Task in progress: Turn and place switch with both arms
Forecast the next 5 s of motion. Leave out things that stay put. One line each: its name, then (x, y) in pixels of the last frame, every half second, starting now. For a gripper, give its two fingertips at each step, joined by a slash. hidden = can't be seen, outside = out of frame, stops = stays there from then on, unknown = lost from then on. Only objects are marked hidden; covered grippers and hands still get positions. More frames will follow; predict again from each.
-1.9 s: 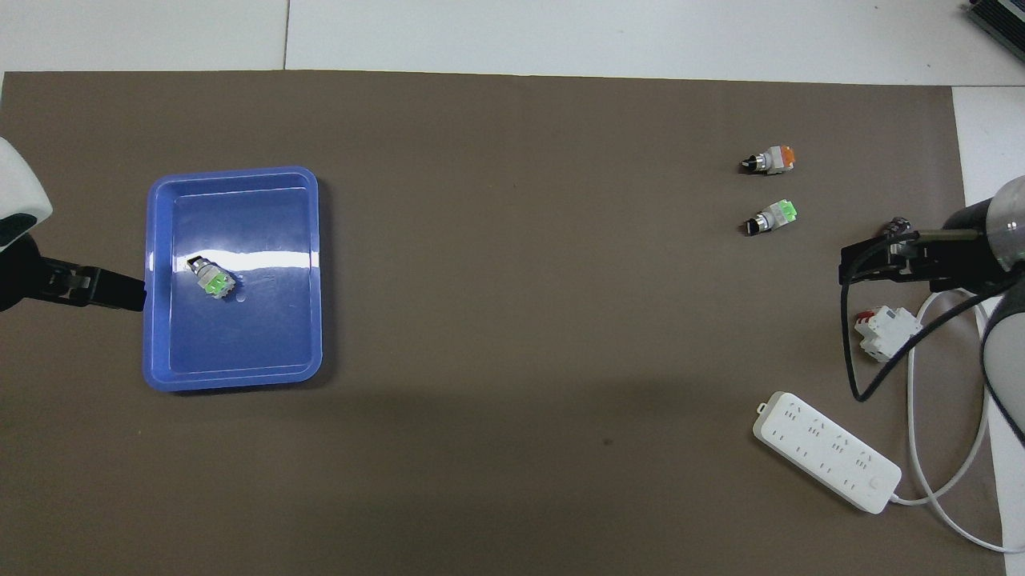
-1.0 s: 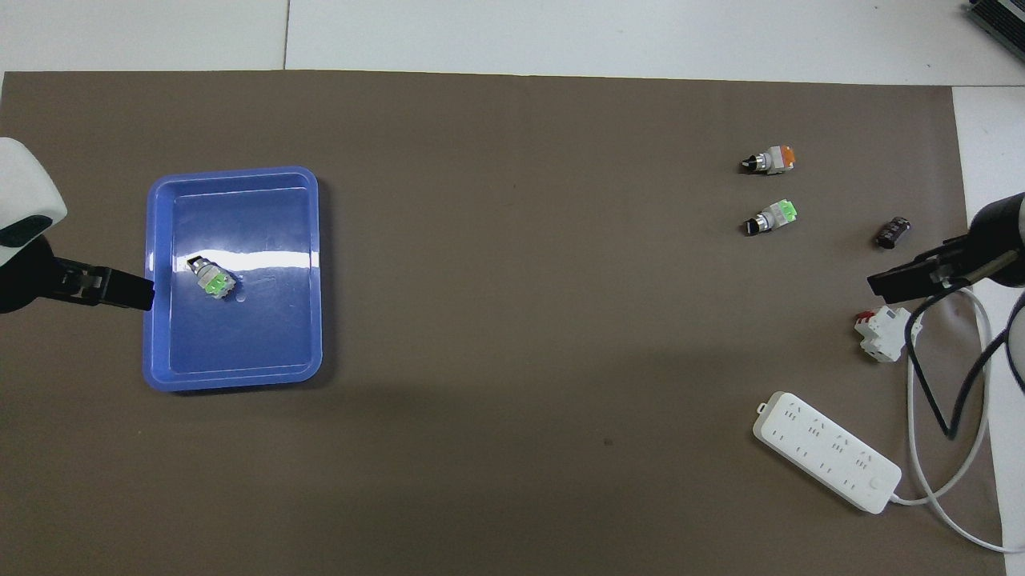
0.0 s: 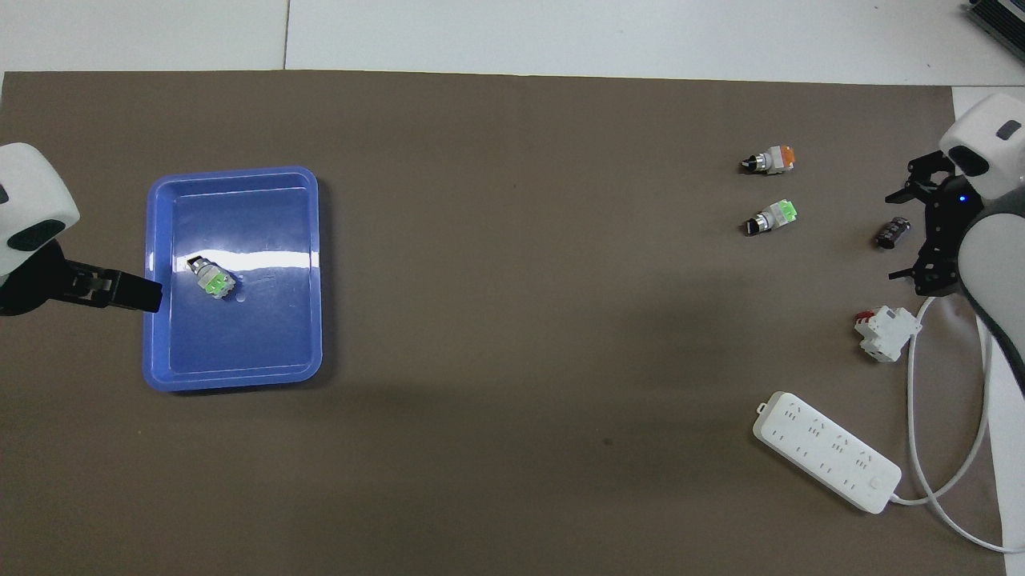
grey rotary switch with green end and black knob: (772, 218) (772, 218) (772, 218) (772, 218) (772, 218) (774, 221) (751, 237) (694, 276) (649, 290) (579, 320) (546, 341)
robot's left gripper: (144, 299)/(56, 288) (143, 299)/(55, 288) (143, 299)/(55, 288) (143, 299)/(55, 288) (143, 299)/(55, 288) (143, 299)/(55, 288) (143, 299)/(55, 288) (155, 301)/(68, 288) (256, 319)/(192, 310) (358, 326)/(314, 312) (422, 340)/(386, 323)
robot's right gripper: (877, 198)/(889, 266) (838, 176)/(860, 236) (791, 181)/(817, 232) (771, 186)/(800, 232) (759, 196)/(786, 239) (766, 208)/(777, 229) (732, 231)/(743, 254) (681, 268)/(691, 295) (617, 282)/(624, 314) (572, 305)/(577, 340) (546, 325)/(551, 361)

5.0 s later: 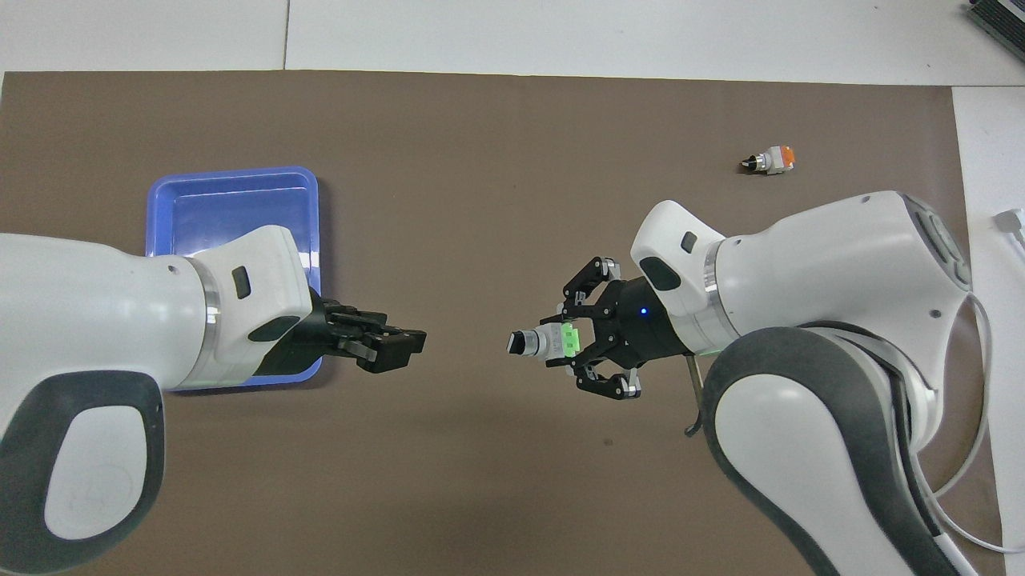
robot's left gripper: (418, 338)/(382, 321) (478, 359)/(446, 340) (504, 360)/(473, 342) (515, 346)/(487, 331) (522, 340)/(495, 326) (527, 341)/(503, 328) (529, 343)/(507, 331) (533, 348)/(516, 337) (532, 348)/(518, 338) (530, 352)/(515, 342) (529, 352)/(514, 346)

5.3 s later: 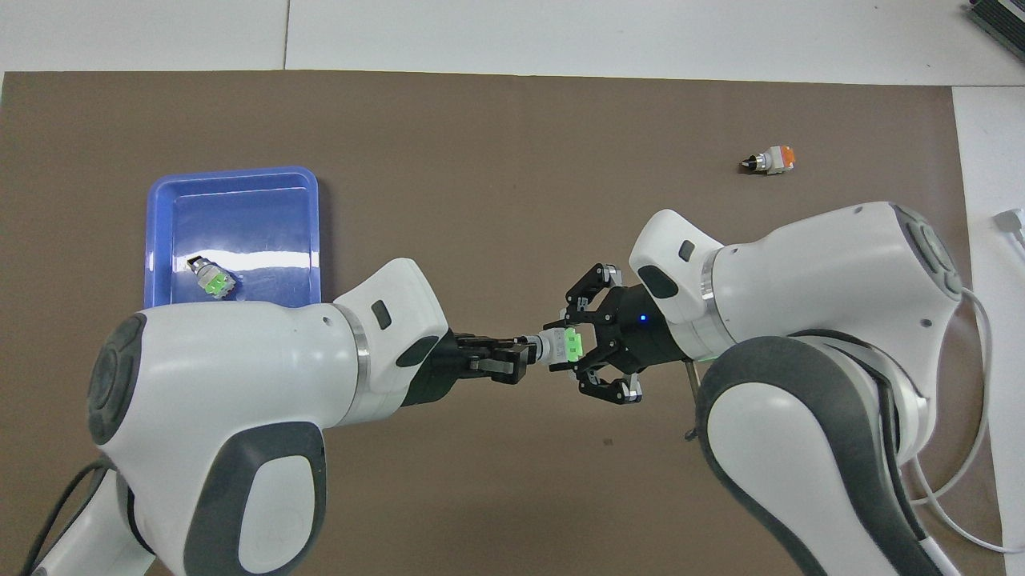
grey rotary switch with green end and black knob: (548, 347) (550, 345) (551, 344) (550, 345) (548, 347) (548, 344) (548, 341) (546, 339) (529, 332) (481, 323) (408, 301)
robot's left gripper: (531, 349)/(516, 346) (533, 343)/(519, 346) (534, 339)/(520, 345) (529, 339)/(517, 349) (527, 335)/(517, 348) (521, 333)/(517, 341) (520, 333)/(517, 341) (516, 327)/(513, 335) (512, 324)/(508, 332) (467, 317)/(461, 322) (397, 295)/(390, 299)
robot's right gripper: (548, 330)/(553, 365) (551, 329)/(555, 364) (552, 328)/(556, 363) (548, 330)/(553, 366) (548, 330)/(553, 365) (548, 324)/(552, 360) (548, 324)/(552, 359) (551, 319)/(556, 366) (576, 281)/(582, 360) (674, 226)/(663, 301) (795, 164)/(752, 234)

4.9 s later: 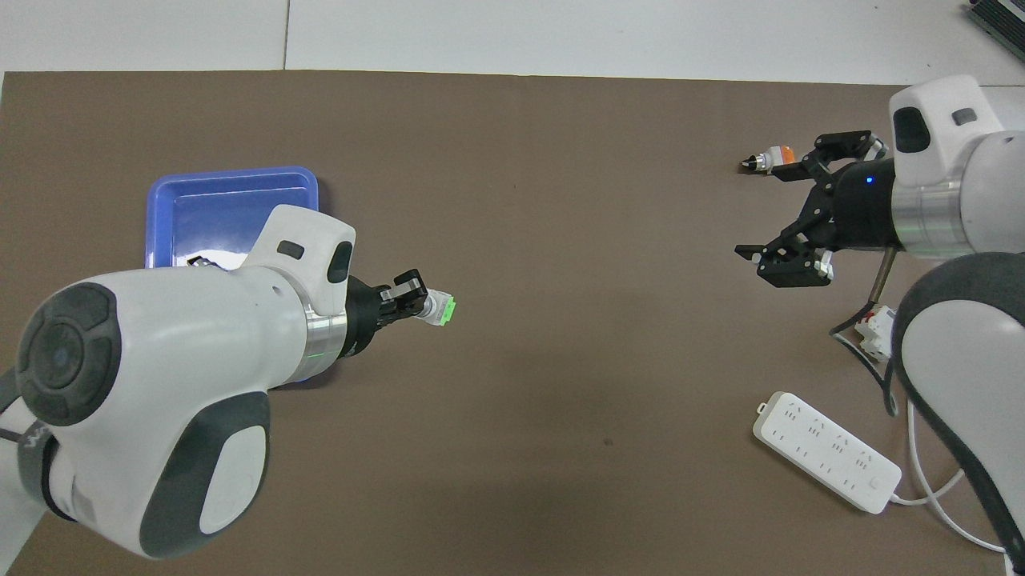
grey rotary switch with green end and black knob: (429, 306) (343, 288) (276, 290) (219, 310) (211, 326) (207, 314) (214, 293) (231, 276) (240, 274) (257, 283) (282, 294)
robot's left gripper: (418, 301)/(411, 305) (332, 280)/(324, 282) (258, 280)/(250, 281) (199, 303)/(191, 305) (195, 322)/(187, 323) (188, 311)/(180, 313) (196, 283)/(189, 285) (219, 261)/(212, 263) (226, 266)/(219, 268) (237, 260)/(208, 270) (228, 246)/(188, 259)
robot's right gripper: (775, 176)/(741, 248) (828, 167)/(761, 215) (866, 181)/(786, 204) (919, 257)/(836, 257) (934, 283)/(849, 279) stops

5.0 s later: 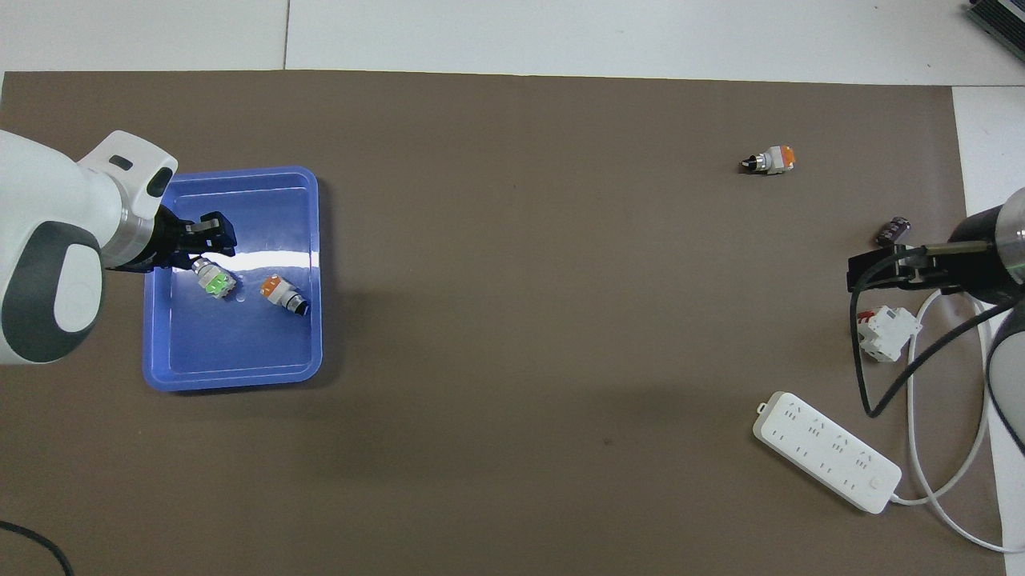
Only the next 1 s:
robot's left gripper: (227, 246)/(186, 259) (205, 251)/(156, 261) (133, 281)/(54, 276)

